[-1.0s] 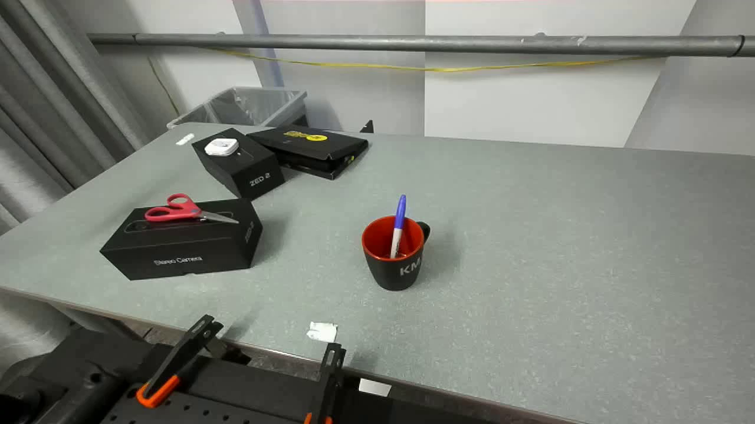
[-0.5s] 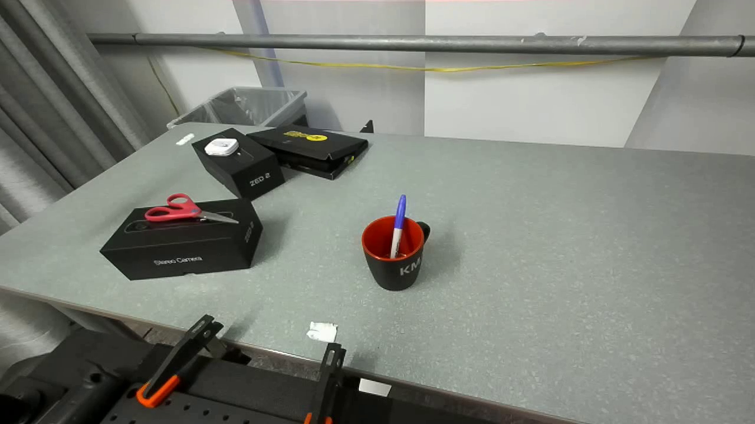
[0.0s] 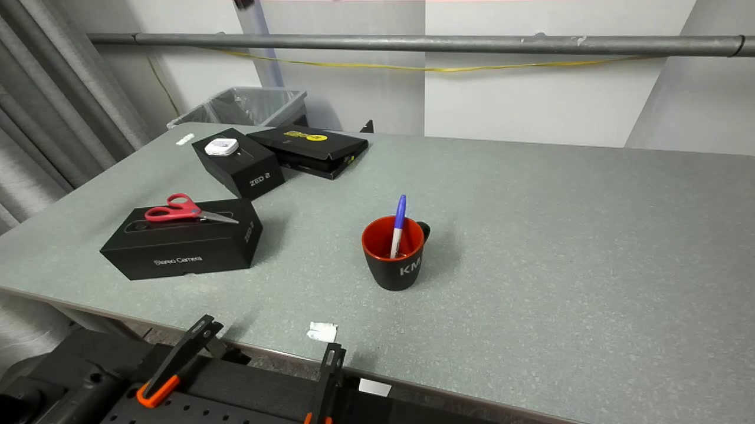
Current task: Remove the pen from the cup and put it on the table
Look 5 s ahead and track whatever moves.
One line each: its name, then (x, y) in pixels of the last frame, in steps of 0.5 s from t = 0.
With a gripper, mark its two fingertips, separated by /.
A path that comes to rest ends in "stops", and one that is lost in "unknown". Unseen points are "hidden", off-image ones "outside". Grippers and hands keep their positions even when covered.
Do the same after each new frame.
blue-capped marker pen: (398, 232) (398, 232) (398, 232) (398, 232) (398, 232) (398, 232) (401, 234) (398, 220) (393, 145) (342, 169) (356, 201)
gripper: outside/(256, 11) (388, 121)/(319, 130) (390, 121)/(321, 130) (408, 164)/(345, 169) (427, 188)/(372, 192) (432, 199)/(388, 200) (414, 205)/(402, 205) (409, 189)/(402, 189) (410, 102)/(401, 101) (361, 136)/(355, 134) (379, 180)/(373, 179)

